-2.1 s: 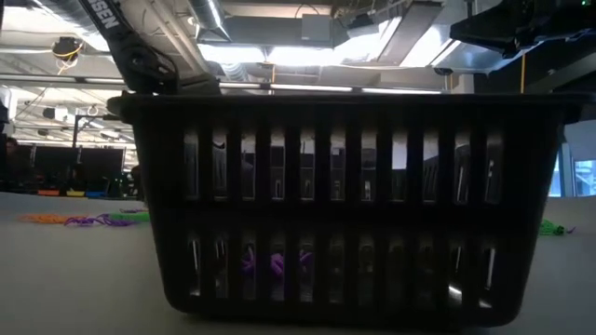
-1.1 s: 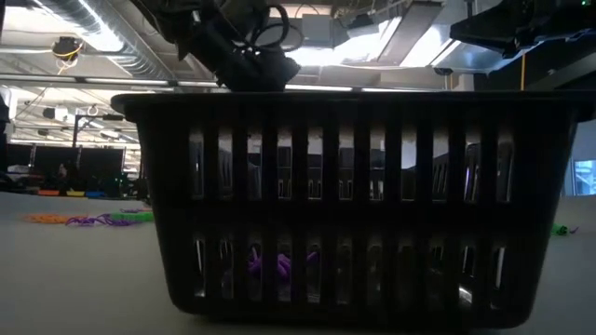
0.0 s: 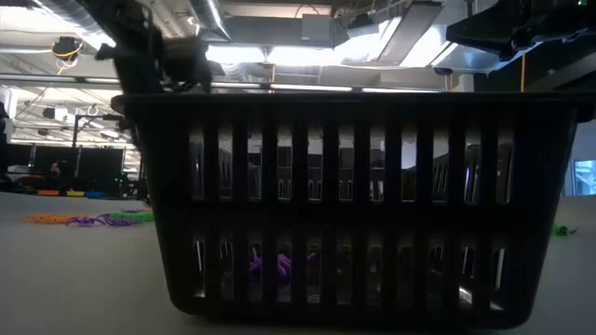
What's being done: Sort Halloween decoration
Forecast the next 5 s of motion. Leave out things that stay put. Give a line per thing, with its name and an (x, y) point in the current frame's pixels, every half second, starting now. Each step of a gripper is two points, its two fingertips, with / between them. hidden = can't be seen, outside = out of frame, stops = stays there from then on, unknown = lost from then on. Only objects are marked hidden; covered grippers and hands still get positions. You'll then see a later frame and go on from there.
purple toy spider: (133, 211) (133, 211) (133, 211) (133, 211) hidden hidden (348, 13) hidden (363, 256) stops
robot's left gripper: (161, 177)/(168, 181) (123, 201)/(133, 205) (124, 210)/(133, 213) (135, 204)/(135, 204) (238, 86)/(238, 86) (290, 7)/(290, 7) (331, 60)/(331, 51) (292, 65)/(289, 50) (221, 56)/(232, 49) (179, 111)/(194, 110) (168, 130)/(185, 131)

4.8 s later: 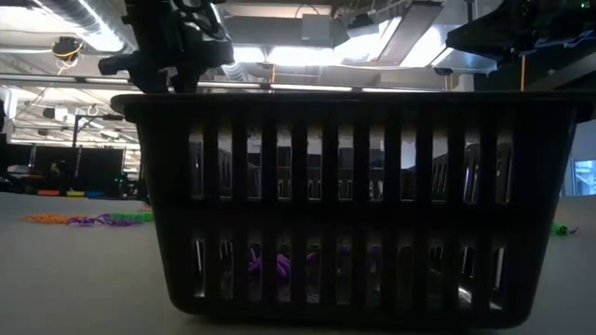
purple toy spider: hidden hidden hidden hidden hidden hidden hidden hidden (262, 72) (299, 85) (310, 113)
robot's left gripper: (174, 120)/(189, 120) (153, 161)/(170, 161) (148, 194)/(165, 193) (141, 210)/(158, 209) (139, 214)/(153, 213) (151, 209)/(151, 209) (160, 180)/(160, 180) (199, 117)/(199, 117) (269, 69)/(269, 69) (301, 88)/(301, 88) (307, 84)/(326, 57)

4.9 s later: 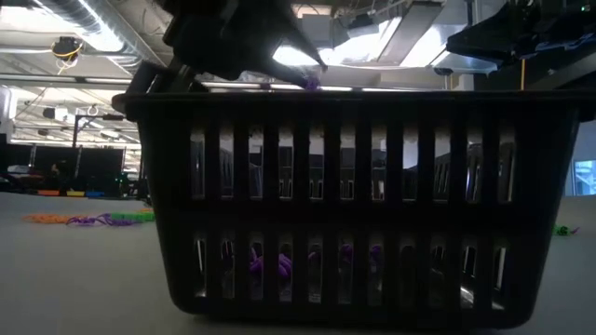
black slotted basket: (357, 205) (357, 205) (357, 205) (357, 205) (357, 205) (357, 205) (357, 205) (357, 205) (360, 204) (365, 203) (368, 203)
purple toy spider: (312, 85) (304, 227) (303, 255) (303, 255) (303, 255) (303, 255) (303, 255) (303, 255) (303, 256) stops
robot's left gripper: (309, 83)/(321, 67) (265, 103)/(307, 63) (146, 123)/(185, 126) (147, 179)/(178, 184) (141, 208)/(172, 209) (141, 223)/(171, 223) (163, 220)/(166, 220) (168, 196)/(174, 197) (149, 208)/(173, 210) (153, 221)/(176, 221) (143, 221)/(164, 221)

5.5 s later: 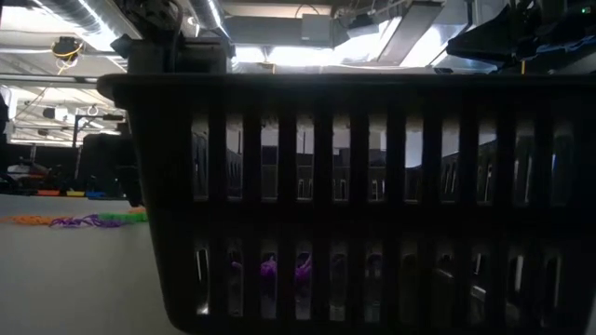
robot's left gripper: (138, 206)/(158, 206) (137, 218)/(158, 218) (144, 220)/(150, 220) (188, 185)/(189, 185) (274, 128)/(275, 127) (299, 156)/(300, 155) (284, 167)/(305, 153) (213, 187)/(243, 181) (174, 174)/(198, 175) (170, 193)/(179, 193) (165, 203)/(171, 203)

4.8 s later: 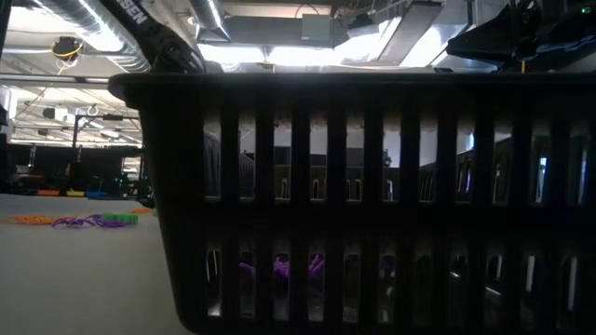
black slotted basket: (374, 200) (374, 200) (373, 203) (385, 204) (395, 198) (406, 193) stops
purple toy spider: (285, 270) (285, 270) (280, 269) (295, 270) (307, 273) (318, 277) (323, 278) stops
purple toy spider: (315, 262) (315, 262) (308, 262) (326, 262) (334, 265) (343, 269) stops
robot's left gripper: (168, 201)/(173, 201) (159, 203)/(173, 203) (155, 219)/(173, 217) (163, 219)/(164, 219) (171, 194)/(171, 194) (189, 163)/(189, 163) (260, 91)/(260, 91) (365, 71)/(365, 71) (332, 79)/(332, 79) (326, 95)/(365, 63) (192, 99)/(231, 93)

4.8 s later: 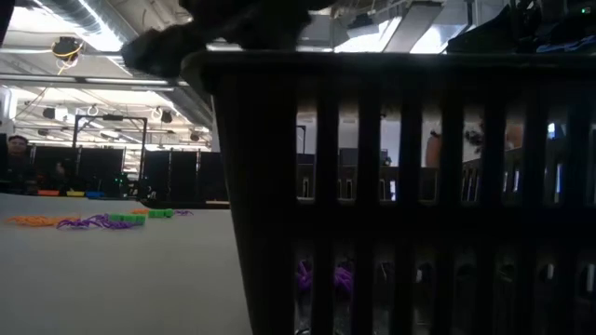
black slotted basket: (410, 191) (410, 191) (410, 191) (410, 191) (410, 191) (414, 200) (421, 206) (426, 207) stops
purple toy spider: (323, 278) (323, 278) (323, 278) (323, 278) (323, 278) (323, 273) (329, 269) (334, 270) stops
purple toy spider: (346, 271) (346, 271) (346, 271) (346, 271) (346, 271) (349, 265) (356, 261) stops
orange toy: (143, 211) (143, 211) (143, 211) (143, 211) (143, 211) (148, 211) (153, 211) (161, 204) (198, 177) hidden hidden
robot's left gripper: (234, 126)/(284, 106) (155, 108)/(188, 115) (143, 173)/(172, 174) (129, 201)/(157, 199) (119, 215)/(148, 211) (129, 214)/(155, 209) (140, 213)/(145, 212) (151, 209)/(151, 209) (192, 176)/(192, 176) (271, 117)/(271, 117) (346, 119)/(346, 119)

